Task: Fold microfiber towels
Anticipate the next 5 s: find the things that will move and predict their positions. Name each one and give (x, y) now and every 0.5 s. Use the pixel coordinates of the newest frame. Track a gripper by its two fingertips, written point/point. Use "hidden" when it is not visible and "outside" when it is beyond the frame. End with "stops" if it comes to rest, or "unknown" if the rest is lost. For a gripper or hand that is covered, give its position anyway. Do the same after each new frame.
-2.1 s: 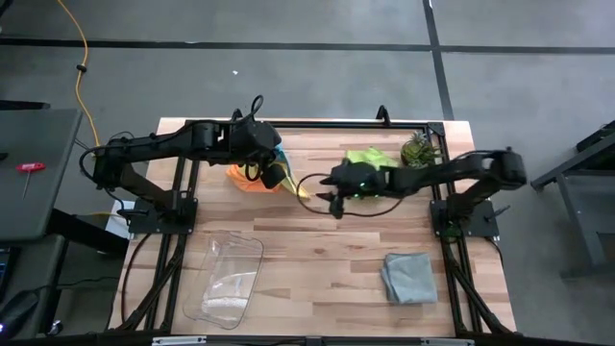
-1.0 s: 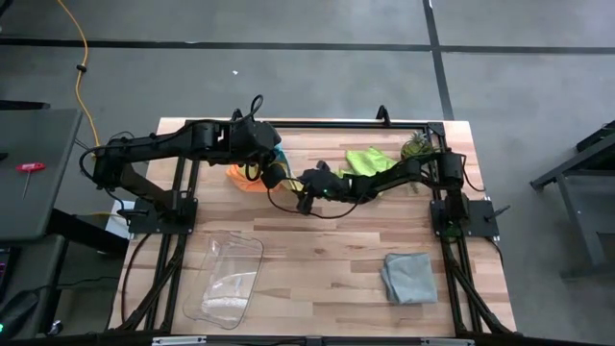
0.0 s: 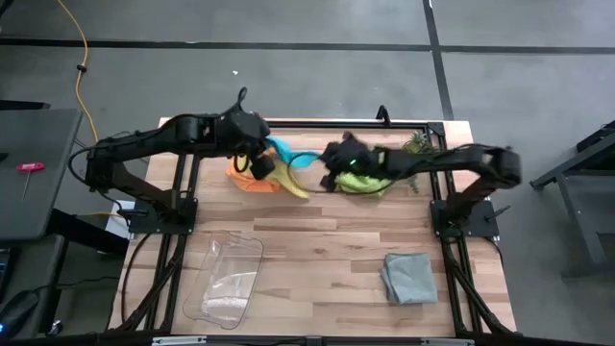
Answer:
teal microfiber towel: (291, 156) (306, 144) (312, 165) (316, 196) (321, 227) (324, 237) stops
clear plastic container: (225, 280) (225, 280) (225, 280) (224, 282) (223, 284) (227, 301) (235, 306) stops
robot's left gripper: (269, 142)/(269, 142) (267, 127)/(267, 127) (268, 147)/(268, 147) (274, 212)/(274, 212) (271, 249)/(271, 249) (271, 255)/(271, 255) (274, 250)/(274, 250) (273, 250)/(273, 250) (273, 250)/(273, 250) (284, 227)/(284, 227) (291, 222)/(291, 222)
robot's right gripper: (320, 157)/(320, 157) (355, 132)/(355, 132) (360, 157)/(360, 157) (360, 220)/(360, 220) (362, 262)/(362, 262) (361, 275)/(361, 275) (361, 275)/(361, 275) (361, 275)/(361, 275) (362, 282)/(365, 271) (363, 220)/(370, 212) (356, 214)/(364, 207)

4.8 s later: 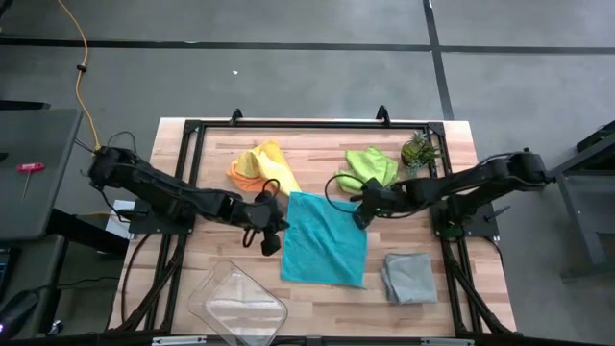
clear plastic container: (237, 307) (237, 307) (237, 307) (237, 307) (237, 307) (237, 307) (237, 306) (235, 305) (225, 297) (215, 280) (214, 275)
robot's left gripper: (289, 226)/(289, 226) (293, 216)/(293, 216) (292, 222)/(292, 222) (293, 225)/(293, 225) (291, 235)/(291, 235) (283, 232)/(283, 232) (229, 278)/(229, 278) (207, 281)/(207, 281) (199, 273)/(199, 273) (203, 234)/(203, 234) (251, 230)/(251, 230)
robot's right gripper: (356, 211)/(364, 205) (359, 211)/(367, 203) (373, 200)/(382, 192) (359, 219)/(360, 218) (363, 214)/(363, 214) (367, 197)/(367, 197) (365, 185)/(365, 185) (365, 180)/(365, 180) stops

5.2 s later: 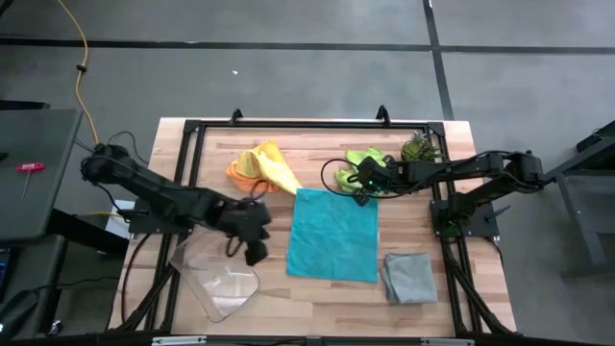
clear plastic container: (214, 275) (209, 278) (203, 280) (197, 278) stops
robot's left gripper: (269, 239)/(269, 239) (265, 272)/(265, 272) (238, 294)/(238, 294) (224, 291)/(224, 291) (274, 227)/(274, 227) (306, 188)/(307, 189) (299, 180)/(305, 187) (297, 190)/(304, 196) (299, 194)/(306, 200) (304, 191)/(310, 197) (307, 189)/(313, 195)
robot's right gripper: (361, 179)/(361, 179) (361, 179)/(361, 179) (359, 178)/(359, 178) (359, 178)/(359, 178) (358, 180)/(358, 180) (377, 188)/(377, 188) (370, 197)/(375, 194) (370, 196)/(375, 192) (370, 195)/(375, 192) (372, 197)/(378, 194) (373, 199)/(378, 198)

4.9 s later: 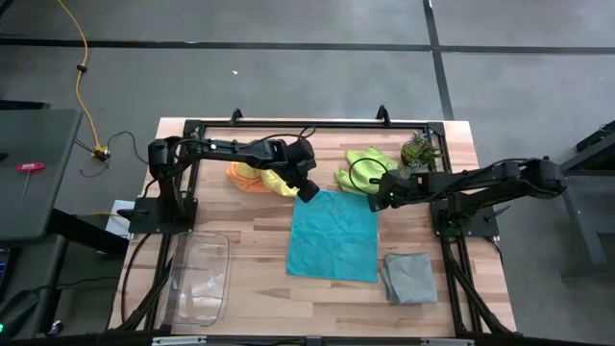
robot's left gripper: (307, 189)/(313, 195) (308, 188)/(314, 195) (307, 187)/(312, 193) (307, 176)/(311, 183) (309, 183)/(313, 191) (307, 183)/(310, 192) (306, 189)/(306, 199) (300, 199)/(298, 209) stops
robot's right gripper: (374, 201)/(380, 200) (370, 200)/(376, 198) (371, 198)/(371, 198) (366, 205)/(366, 204) (367, 222)/(367, 222) stops

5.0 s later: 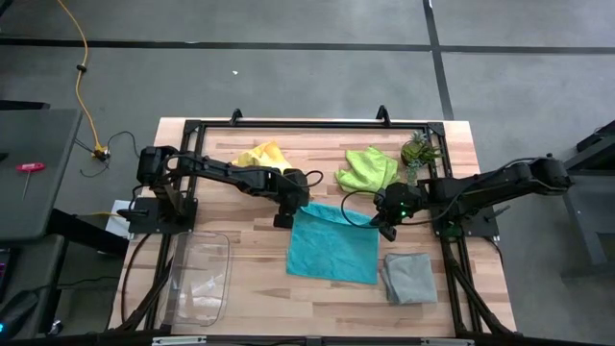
teal microfiber towel: (332, 243) (332, 243) (332, 242) (332, 235) (328, 215) (327, 223) stops
robot's left gripper: (300, 202)/(299, 207) (299, 202)/(298, 208) (299, 205)/(298, 205) (298, 183)/(298, 183) (295, 176)/(295, 176) (291, 192)/(291, 192) (289, 197)/(289, 197) (288, 214)/(288, 214) stops
robot's right gripper: (371, 224)/(371, 224) (371, 224)/(371, 224) (371, 224)/(371, 224) (371, 203)/(371, 203) (372, 199)/(372, 199) (371, 220)/(371, 220) (363, 231)/(363, 231) (361, 233)/(361, 233) (360, 236)/(360, 236) (356, 241)/(360, 236) (361, 242)/(366, 235)

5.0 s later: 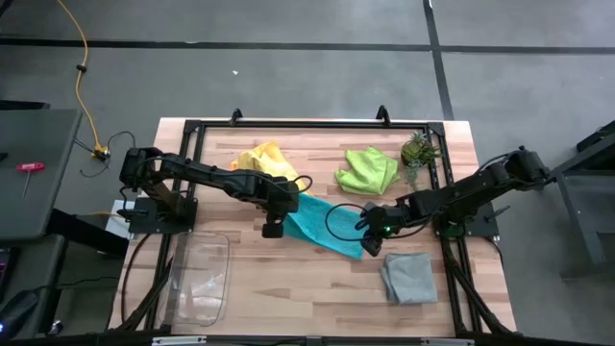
teal microfiber towel: (324, 225) (324, 225) (324, 225) (324, 225) (324, 225) (324, 225) (348, 224) (373, 223) (368, 223) (359, 223) (356, 223)
robot's left gripper: (286, 215)/(286, 215) (286, 215)/(286, 216) (274, 206)/(273, 216) (290, 188)/(290, 199) (284, 184)/(282, 194) (285, 185)/(284, 196) (285, 185)/(284, 195) (285, 182)/(285, 192) stops
robot's right gripper: (361, 242)/(366, 235) (361, 242)/(365, 235) (365, 230)/(371, 224) (369, 227)/(378, 226) (361, 230)/(370, 230) (361, 229)/(370, 229) (387, 222)/(388, 222) (411, 218)/(411, 218) (391, 221)/(391, 221) (372, 218)/(372, 218) (358, 216)/(358, 216)

